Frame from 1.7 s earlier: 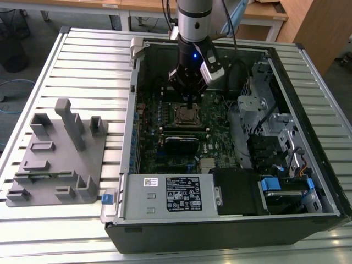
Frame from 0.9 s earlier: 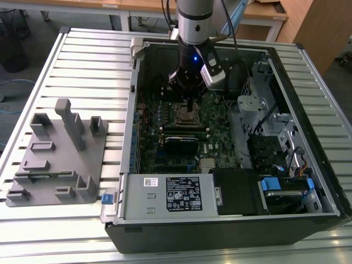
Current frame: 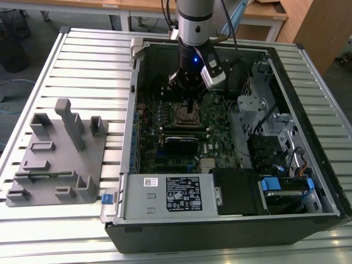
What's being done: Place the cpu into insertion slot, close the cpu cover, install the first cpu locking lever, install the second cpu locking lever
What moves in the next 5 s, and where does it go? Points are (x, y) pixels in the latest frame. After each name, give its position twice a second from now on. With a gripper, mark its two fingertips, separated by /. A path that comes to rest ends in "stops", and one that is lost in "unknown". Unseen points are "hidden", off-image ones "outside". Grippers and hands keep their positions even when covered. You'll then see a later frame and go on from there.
black robot gripper: (189, 113)/(191, 113) (189, 113)/(191, 113) (188, 114)/(191, 114) (188, 114)/(190, 114) (187, 115)/(189, 115) (186, 116)/(188, 116) (184, 116)/(187, 116) (183, 117)/(186, 117) stops

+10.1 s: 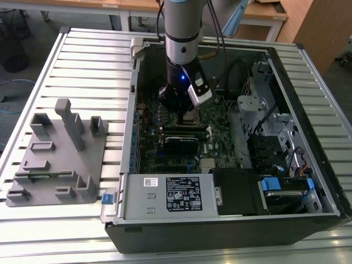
black robot gripper: (179, 123)/(182, 123) (178, 124)/(180, 124) (177, 124)/(179, 124) (175, 124)/(178, 124) (174, 124)/(177, 124) (174, 124)/(177, 124) (174, 124)/(177, 124) stops

